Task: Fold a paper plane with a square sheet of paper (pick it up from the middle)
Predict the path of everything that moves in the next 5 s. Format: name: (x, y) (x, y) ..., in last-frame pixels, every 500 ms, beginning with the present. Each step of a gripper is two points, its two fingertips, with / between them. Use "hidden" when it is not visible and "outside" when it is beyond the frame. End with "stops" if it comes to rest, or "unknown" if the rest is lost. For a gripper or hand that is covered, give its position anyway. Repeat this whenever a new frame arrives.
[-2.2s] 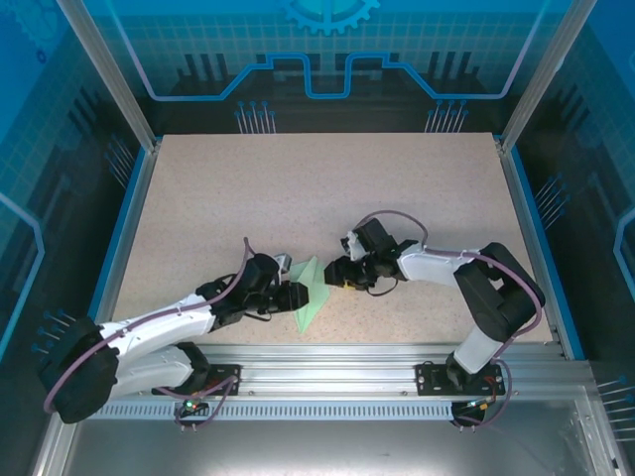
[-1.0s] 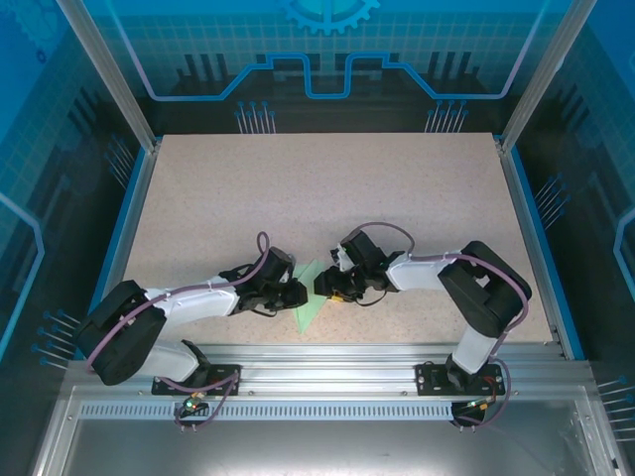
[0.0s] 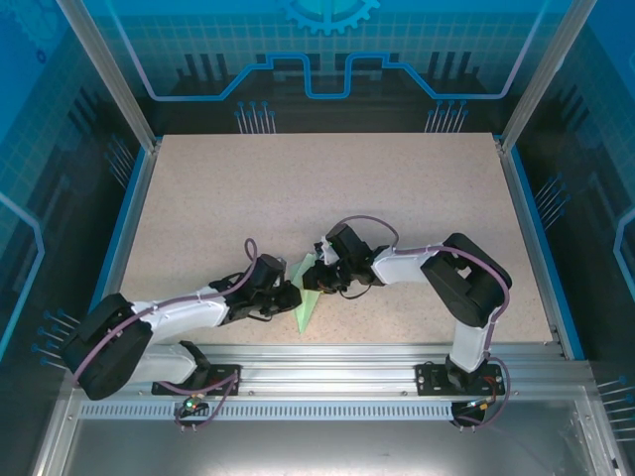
light green folded paper: (304, 287) (323, 274) (357, 267) (324, 292) (321, 292) (320, 292) (320, 292) (321, 291) (327, 289) stops
robot's left gripper: (295, 300)/(299, 299) (281, 289)/(288, 287) (255, 294)/(267, 289) (240, 296)/(255, 288) (240, 299)/(259, 290) (259, 300)/(277, 292) (269, 299)/(287, 292) (271, 301)/(288, 293) (286, 298)/(306, 291) (303, 299)/(322, 290) (311, 303)/(326, 292)
robot's right gripper: (303, 287)/(307, 288) (319, 267)/(319, 267) (358, 263)/(360, 262) (315, 294)/(326, 284) (302, 293)/(329, 277) (345, 286)/(348, 286) (334, 296)/(337, 296) (334, 293)/(337, 293) (340, 291)/(343, 292) stops

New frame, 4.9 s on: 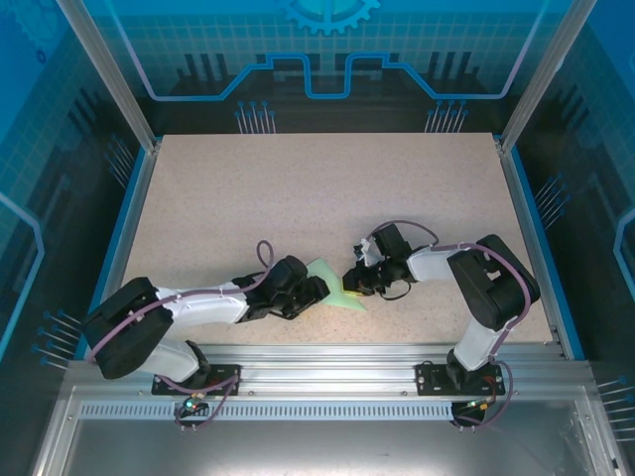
light green folded paper: (329, 288) (331, 287) (332, 283) (332, 279) (332, 274) (332, 272) stops
robot's left gripper: (308, 304)/(325, 293) (319, 299)/(328, 292) (323, 288)/(324, 288) (323, 280)/(323, 280) (324, 282)/(325, 282) (325, 278)/(325, 278) (326, 278)/(326, 278) (324, 279)/(328, 277) (303, 276)/(323, 264) (300, 277)/(318, 268) (315, 276)/(329, 268)
robot's right gripper: (342, 289)/(344, 290) (342, 289)/(344, 290) (341, 287)/(345, 289) (342, 276)/(352, 276) (338, 301)/(349, 291) (335, 303)/(342, 290) (338, 295)/(340, 290) (338, 293)/(338, 293) (340, 287)/(340, 287) stops

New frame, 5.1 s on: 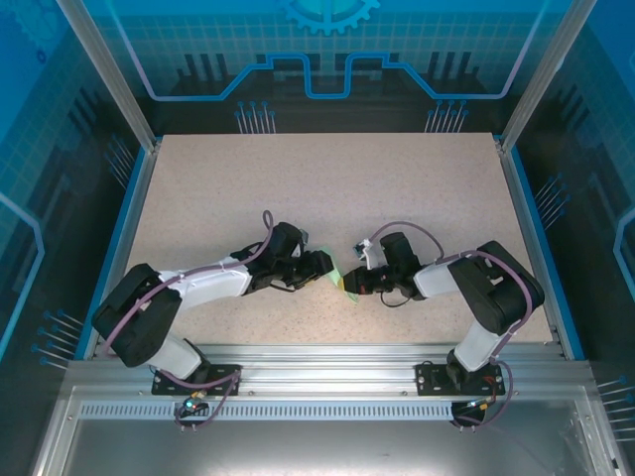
robot's left gripper: (317, 276)/(332, 268) (328, 271)/(341, 263) (330, 272)/(342, 264) (331, 270)/(344, 263) (332, 270)/(345, 263) (336, 264)/(351, 257) (341, 273)/(356, 267) stops
robot's right gripper: (340, 285)/(340, 285) (338, 284)/(338, 284) (339, 286)/(342, 286) (343, 288)/(345, 288) (345, 290)/(345, 290) (346, 289)/(346, 289) (346, 288)/(346, 288) (348, 289)/(351, 290) (351, 292)/(352, 293) (356, 288)/(358, 288) (346, 287)/(346, 287)

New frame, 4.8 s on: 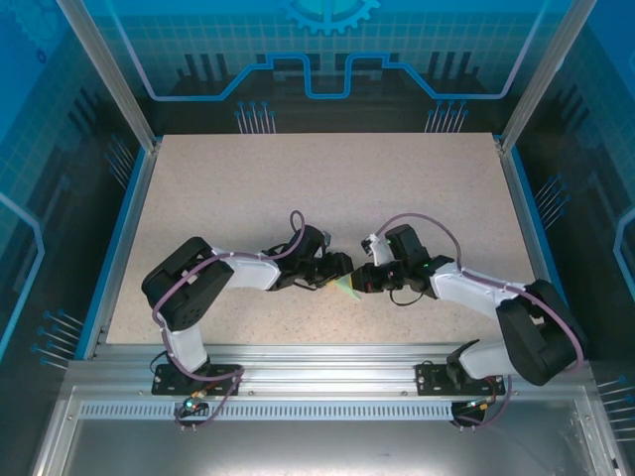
robot's right gripper: (349, 283)/(350, 283) (345, 289)/(346, 289) (353, 291)/(353, 291) (360, 298)/(361, 298) (346, 288)/(347, 289) (354, 295)/(355, 295) (362, 303)/(363, 303) (347, 291)/(349, 292) (356, 300)/(358, 301) (356, 295)/(358, 296) (348, 289)/(350, 290)

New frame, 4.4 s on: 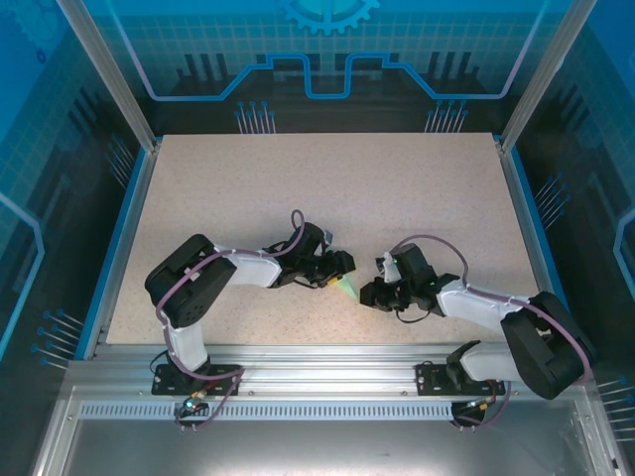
robot's left gripper: (340, 276)/(354, 269) (340, 276)/(354, 269) (340, 276)/(354, 269) (342, 268)/(355, 261) (341, 282)/(351, 277) (334, 272)/(344, 268) (323, 260)/(334, 256) (314, 249)/(324, 244) (304, 237)/(315, 232) (330, 261)/(341, 258) (324, 262)/(335, 258)
robot's right gripper: (359, 300)/(361, 301) (348, 291)/(350, 292) (350, 296)/(351, 296) stops

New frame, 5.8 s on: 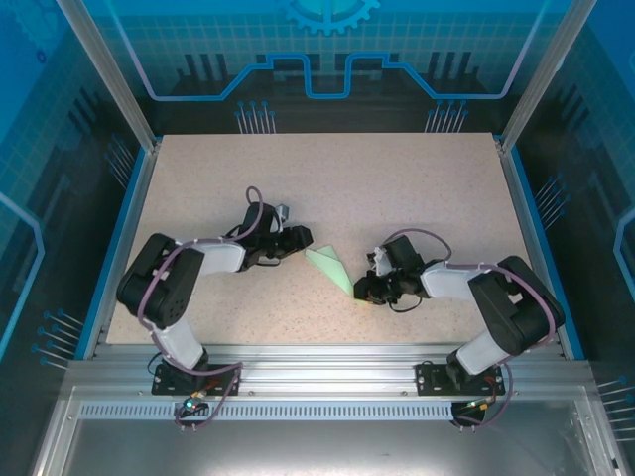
light green folded paper: (332, 269) (333, 270) (333, 270) (333, 272) (332, 274) (331, 275) (330, 277) stops
robot's left gripper: (299, 245)/(311, 239) (303, 268)/(324, 261) (320, 272)/(342, 264) (314, 285)/(322, 283) (312, 286)/(321, 283) (313, 286)/(321, 283) (312, 286)/(320, 284) (304, 294)/(312, 291) (303, 293)/(310, 291) (303, 293)/(308, 291) (297, 294)/(303, 292)
robot's right gripper: (353, 296)/(356, 297) (370, 270)/(380, 273) (368, 277)/(379, 281) (358, 282)/(370, 284) (346, 278)/(358, 279) (337, 284)/(348, 283) (333, 288)/(342, 284) (331, 293)/(342, 286) (329, 291)/(339, 282) (330, 291)/(339, 284) (331, 292)/(337, 287)

